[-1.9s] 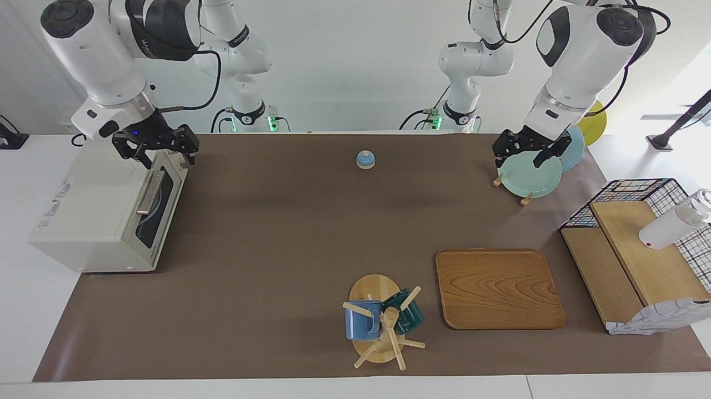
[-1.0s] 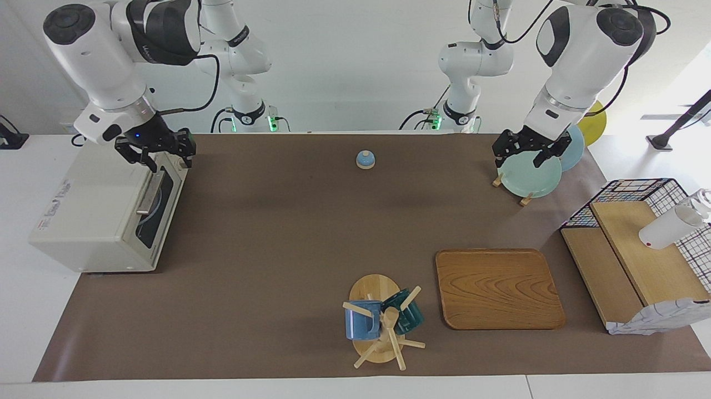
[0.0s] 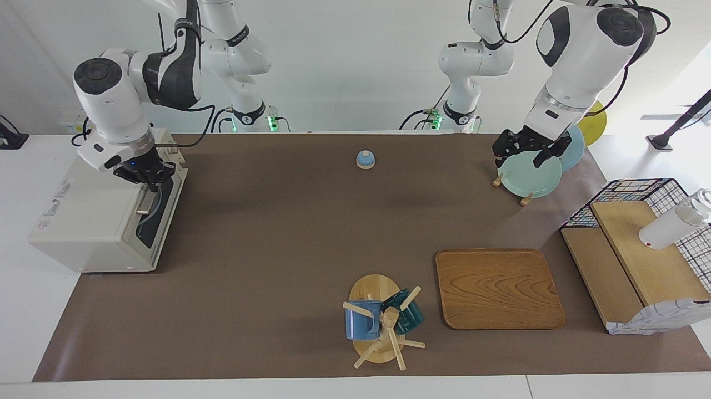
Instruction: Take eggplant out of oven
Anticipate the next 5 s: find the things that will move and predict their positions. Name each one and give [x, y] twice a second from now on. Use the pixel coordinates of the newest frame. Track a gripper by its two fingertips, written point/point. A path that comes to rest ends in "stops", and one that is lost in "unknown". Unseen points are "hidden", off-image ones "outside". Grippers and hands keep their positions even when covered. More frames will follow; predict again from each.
toaster oven door: [159, 209] [159, 209] [162, 209] [173, 211] [186, 217] [193, 223] stops
light blue plate: hidden hidden hidden [144, 203] [150, 204] [155, 205] stops
dark purple eggplant: hidden hidden hidden [150, 196] [158, 196] [166, 197] stops
robot's right gripper: [154, 189]/[154, 189] [154, 190]/[154, 190] [160, 192]/[160, 192] [187, 200]/[188, 200] [216, 217]/[216, 217] [225, 227]/[225, 227] [226, 229]/[226, 229] [236, 228]/[236, 228] [216, 213]/[234, 211] [189, 203]/[205, 203] [187, 200]/[202, 200]

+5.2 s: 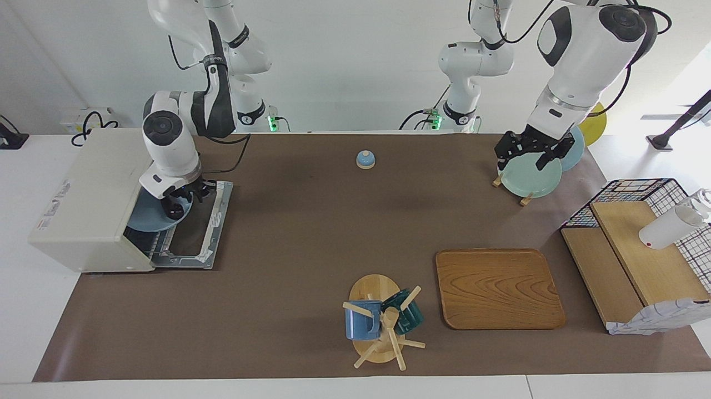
light blue plate: [159, 205] [175, 206] [205, 209] [288, 205] [347, 207] [357, 210] stops
dark purple eggplant: [169, 198] [181, 203] [201, 210] [283, 205] [342, 207] [353, 209] [363, 207] stops
robot's left gripper: [503, 167]/[539, 167] [503, 168]/[539, 167] [504, 168]/[539, 167] [504, 169]/[539, 168] [505, 170]/[541, 169] [508, 171]/[544, 169] [507, 171]/[543, 170] [478, 180]/[513, 177] [398, 206]/[428, 202] [352, 205]/[378, 199] [350, 209]/[373, 203]
robot's right gripper: [189, 200]/[200, 200] [189, 201]/[190, 201] [231, 200]/[232, 200] [322, 196]/[323, 196] [383, 202]/[383, 202] [383, 205]/[388, 205] [366, 200]/[384, 201] [295, 207]/[295, 207] [248, 218]/[248, 218] [231, 219]/[231, 219] [227, 219]/[227, 219]

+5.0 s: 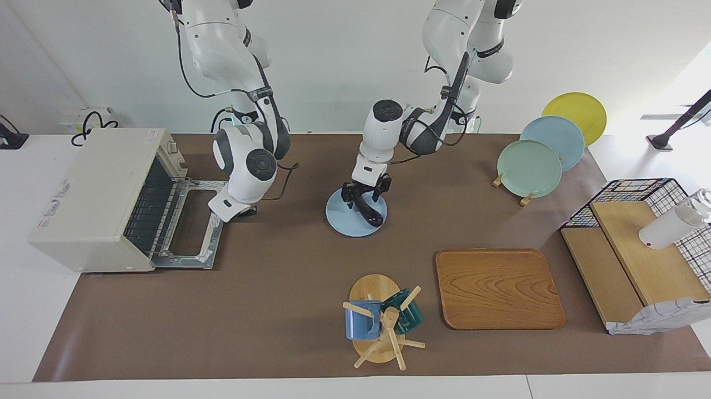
toaster oven door: [193, 224] [186, 218] [165, 211] [159, 209] stops
dark purple eggplant: [366, 206] [366, 206] [366, 206] [399, 216] [478, 264] [498, 284] stops
robot's left gripper: [350, 210]/[372, 203] [351, 211]/[371, 205] [356, 211]/[365, 208] [382, 214]/[393, 211] [477, 259]/[489, 257] [490, 289]/[502, 288] [486, 288]/[498, 287] [481, 286]/[507, 284] [513, 236]/[548, 233] [523, 167]/[559, 165] [511, 162]/[546, 160]
robot's right gripper: [227, 219]/[227, 219] [215, 213]/[216, 213] [172, 192]/[172, 192] [154, 185]/[154, 185] [160, 174]/[169, 173] [148, 170]/[187, 167] [160, 163]/[200, 159] [157, 157]/[197, 156] [150, 153]/[191, 152] stops

